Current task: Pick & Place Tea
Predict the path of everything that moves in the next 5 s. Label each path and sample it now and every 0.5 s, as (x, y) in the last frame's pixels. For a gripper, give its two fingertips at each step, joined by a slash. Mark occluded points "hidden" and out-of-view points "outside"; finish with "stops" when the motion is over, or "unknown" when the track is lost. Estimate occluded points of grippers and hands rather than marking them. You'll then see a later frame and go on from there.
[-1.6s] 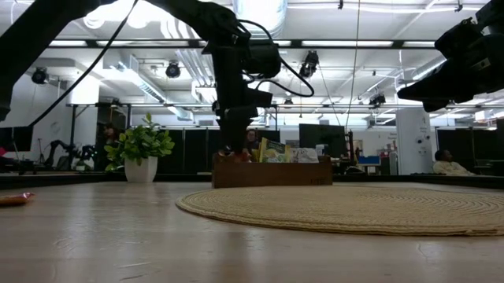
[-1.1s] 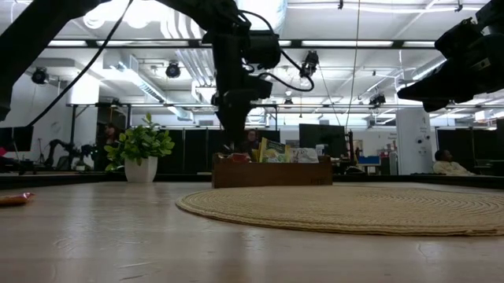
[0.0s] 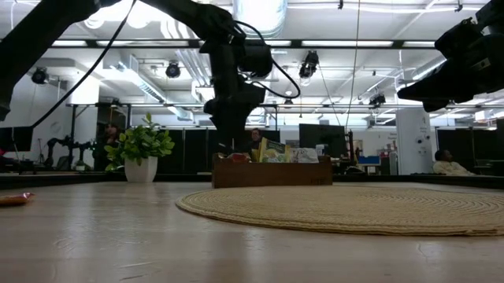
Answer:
wooden tea box: (272, 171) (270, 172) (269, 172) (268, 172) (268, 172) (268, 172) (268, 172) (262, 172) stops
robot's left gripper: (231, 144)/(240, 143) (226, 157)/(234, 157) (220, 156)/(227, 163) (222, 150)/(230, 156) (227, 148)/(236, 149) (221, 152)/(230, 155) (224, 150)/(234, 154) (222, 159)/(232, 163) (218, 162)/(227, 171) (218, 186)/(227, 191) (214, 182)/(222, 187)

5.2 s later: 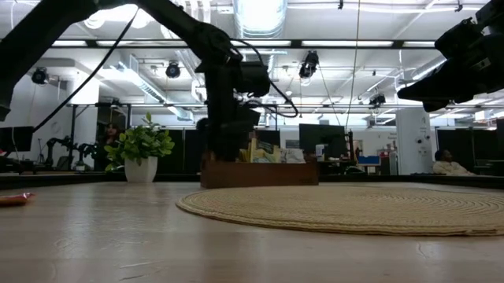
robot's left gripper: (222, 167)/(230, 170) (217, 151)/(225, 152) (219, 176)/(227, 179) (207, 179)/(214, 183) (216, 148)/(223, 152) (222, 147)/(230, 148) (234, 157)/(244, 158) (229, 156)/(236, 163) (228, 151)/(234, 160) (220, 144)/(224, 153) (233, 147)/(240, 154)

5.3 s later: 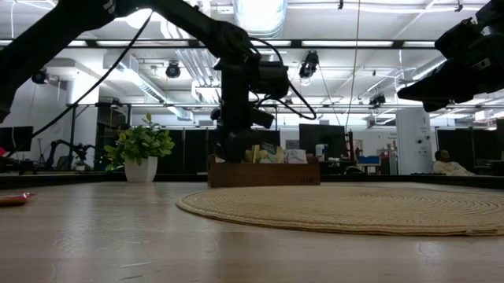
robot's left gripper: (230, 163)/(236, 172) (228, 154)/(234, 162) (227, 142)/(233, 150) (218, 162)/(223, 171) (212, 162)/(215, 173) (211, 112)/(222, 116) (167, 89)/(187, 84) (90, 117)/(123, 110) (50, 139)/(96, 132) outside/(46, 169) outside/(31, 205)

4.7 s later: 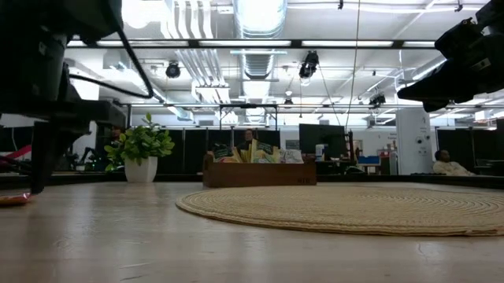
orange tea packet: (11, 200) (13, 197) (44, 187) (138, 150) (201, 129) (217, 143) (227, 153) (226, 157) (226, 158) stops
robot's left gripper: outside/(31, 183) outside/(25, 218) (27, 204)/(31, 204) (150, 148)/(152, 148) (212, 129)/(212, 129) (234, 149)/(234, 149) (232, 149)/(233, 151) (229, 149)/(231, 157) (228, 147)/(227, 158) (235, 131)/(239, 142) (230, 141)/(232, 154)

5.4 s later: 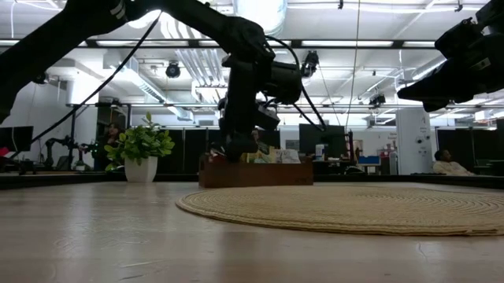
robot's left gripper: (230, 152)/(233, 166) (231, 133)/(235, 146) (215, 142)/(219, 155) (217, 160)/(222, 174) (221, 140)/(224, 154) (220, 146)/(225, 158) (222, 162)/(227, 177) (210, 161)/(215, 173) (228, 123)/(238, 129) (254, 82)/(266, 76) (235, 57)/(247, 41)

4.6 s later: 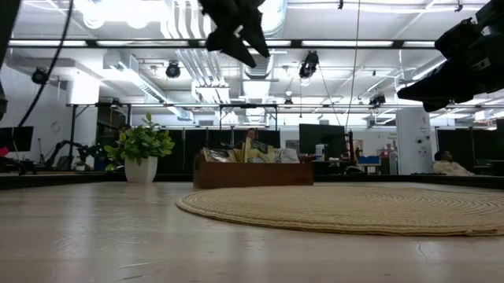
robot's left gripper: (256, 68)/(268, 60) (236, 46)/(245, 28) (206, 58)/(210, 38) (176, 47)/(175, 23) (159, 55)/(150, 30) (148, 52)/(136, 27) (137, 69)/(125, 47) (130, 84)/(116, 67) (130, 94)/(117, 74) stops

